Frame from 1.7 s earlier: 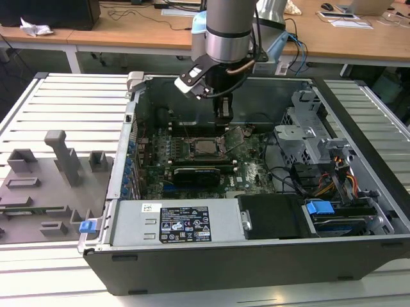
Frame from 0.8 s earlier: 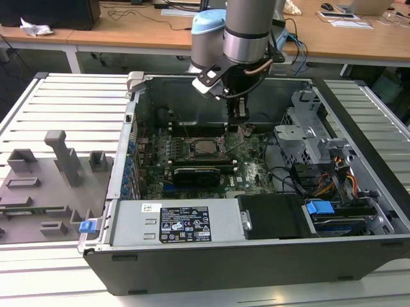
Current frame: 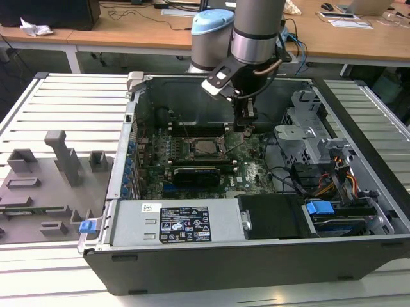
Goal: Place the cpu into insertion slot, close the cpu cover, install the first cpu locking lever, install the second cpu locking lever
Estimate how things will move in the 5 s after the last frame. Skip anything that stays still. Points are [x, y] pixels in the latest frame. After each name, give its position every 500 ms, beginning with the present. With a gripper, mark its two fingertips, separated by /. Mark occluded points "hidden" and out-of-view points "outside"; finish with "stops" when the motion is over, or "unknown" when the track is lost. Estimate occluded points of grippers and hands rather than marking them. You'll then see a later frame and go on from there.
metal cpu locking lever: [234, 148] [234, 148] [234, 148] [234, 148] [234, 148] [232, 147] [231, 146] [228, 145] [224, 145] [220, 144] [217, 144]
gripper: [238, 132]/[237, 131] [244, 133]/[243, 131] [250, 133]/[249, 131] [251, 135]/[250, 133] [250, 136]/[249, 135] [247, 136]/[247, 134] [244, 136]/[243, 134] [239, 136]/[238, 134] [231, 136]/[230, 134] [224, 136]/[224, 135] [221, 138]/[220, 136]

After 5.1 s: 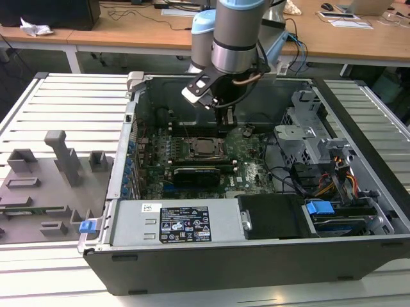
metal cpu locking lever: [217, 145] [213, 146] [211, 147] [210, 148] [209, 148] [209, 148] [209, 149] [209, 149] stops
gripper: [220, 138]/[220, 137] [210, 140]/[210, 139] [206, 143]/[206, 141] [205, 143]/[205, 142] [205, 143]/[205, 142] [205, 144]/[204, 142] [204, 144]/[204, 142] [203, 144]/[203, 142] [202, 144]/[202, 142] [201, 146]/[201, 144] [200, 147]/[200, 145]

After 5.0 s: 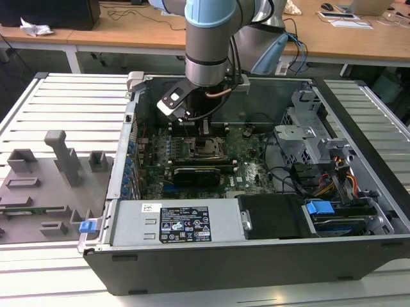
gripper: [200, 147]/[200, 145] [199, 148]/[199, 146] [205, 150]/[205, 148] [206, 147]/[205, 145] [200, 146]/[200, 144] [199, 148]/[198, 146] [200, 149]/[199, 147] [205, 150]/[205, 148] [209, 150]/[209, 148] [211, 147]/[210, 145] [206, 147]/[206, 145]

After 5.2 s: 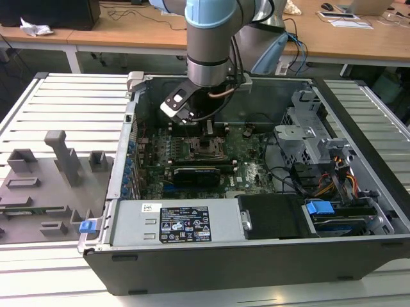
gripper: [202, 147]/[202, 145] [200, 148]/[200, 146] [201, 149]/[201, 147] [203, 150]/[203, 148] [204, 148]/[204, 146] [203, 147]/[203, 145] [203, 146]/[202, 144] [204, 146]/[204, 144] [204, 145]/[204, 144] [205, 139]/[205, 138] [206, 133]/[205, 132]

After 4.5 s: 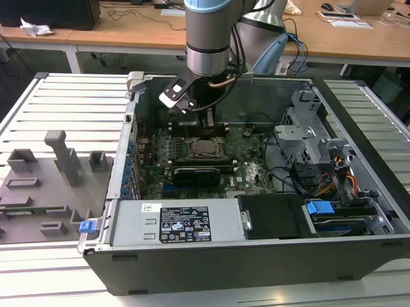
gripper: [205, 139]/[205, 138] [206, 133]/[205, 132] [206, 127]/[206, 126] stops

